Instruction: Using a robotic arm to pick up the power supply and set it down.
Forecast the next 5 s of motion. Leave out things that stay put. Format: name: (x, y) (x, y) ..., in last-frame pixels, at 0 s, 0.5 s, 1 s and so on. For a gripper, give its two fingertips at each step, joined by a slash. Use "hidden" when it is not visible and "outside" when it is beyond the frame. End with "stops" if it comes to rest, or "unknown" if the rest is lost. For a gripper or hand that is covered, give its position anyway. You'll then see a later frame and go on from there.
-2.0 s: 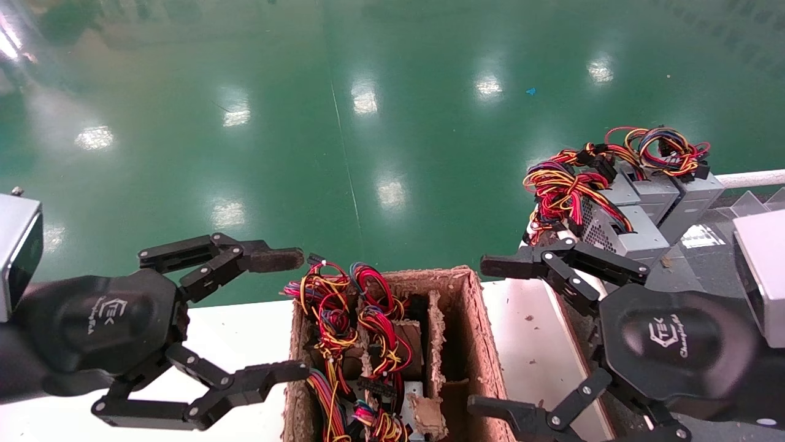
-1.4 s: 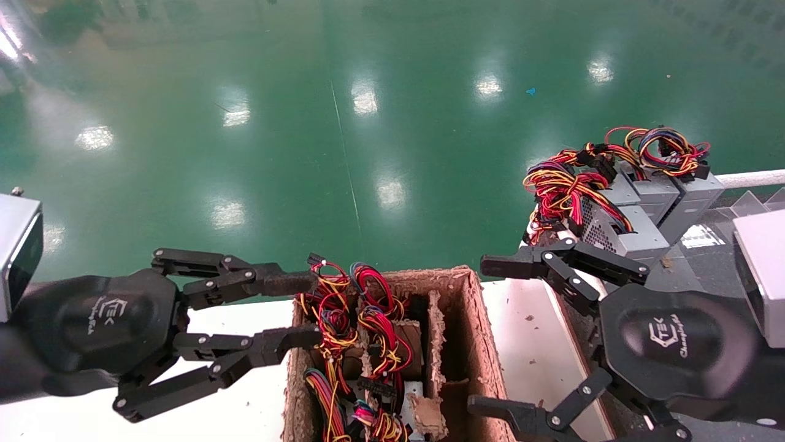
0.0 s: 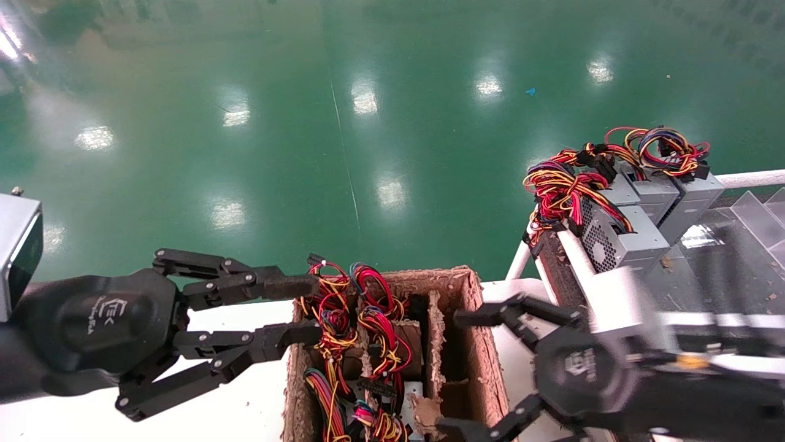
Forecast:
grey power supply with cables: (399, 427) (399, 427) (399, 427) (399, 427) (399, 427) (406, 427) (437, 387) (556, 233) (688, 208) (744, 241) (713, 263)
robot's left gripper: (322, 320)/(320, 292) (316, 347)/(312, 270) (304, 373)/(299, 254) (300, 380)/(295, 249) stops
robot's right gripper: (454, 429)/(463, 343) outside/(414, 389) outside/(382, 406) outside/(375, 414) (372, 436)/(375, 423) (391, 399)/(393, 390) (459, 303)/(461, 293) (627, 108)/(632, 96) outside outside outside

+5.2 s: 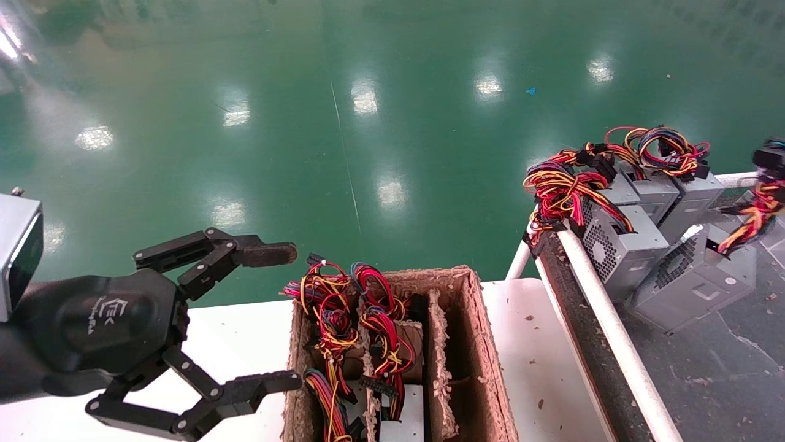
grey power supply with cables: (700, 273) (682, 258) (664, 244) stops
robot's right gripper: (773, 161)/(780, 155) (714, 139)/(719, 134) (681, 143)/(686, 138) (675, 142)/(681, 137) (665, 136)/(680, 119) (623, 165)/(649, 127) (577, 216)/(603, 158) (531, 294)/(546, 217) (497, 407)/(499, 298) (495, 420)/(496, 306) (497, 412)/(498, 301)

